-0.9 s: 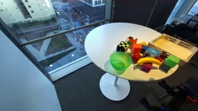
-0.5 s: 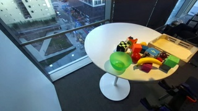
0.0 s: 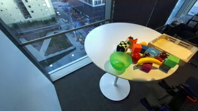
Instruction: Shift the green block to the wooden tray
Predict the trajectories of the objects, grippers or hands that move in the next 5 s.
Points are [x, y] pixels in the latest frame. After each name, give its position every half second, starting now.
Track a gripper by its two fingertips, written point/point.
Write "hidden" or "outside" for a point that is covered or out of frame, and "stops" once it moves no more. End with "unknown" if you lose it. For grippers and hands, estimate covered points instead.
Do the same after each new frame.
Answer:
gripper: outside outside outside [194, 47]/[191, 55] [192, 49]/[189, 57] [192, 50]/[189, 58] [191, 49]/[185, 57] [186, 51]/[179, 59] [181, 55]/[175, 61] [177, 59]/[172, 64] [176, 59]/[172, 62]

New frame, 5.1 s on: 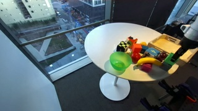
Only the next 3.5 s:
green block: [171, 59] [179, 56] [186, 52] [189, 51] [183, 53] [180, 55] stops
gripper: [177, 58]/[172, 62] [187, 52]/[181, 55] outside/[190, 53] outside/[191, 51] outside/[186, 52] [192, 51]/[181, 55] [190, 48]/[180, 53] [192, 43]/[182, 48]

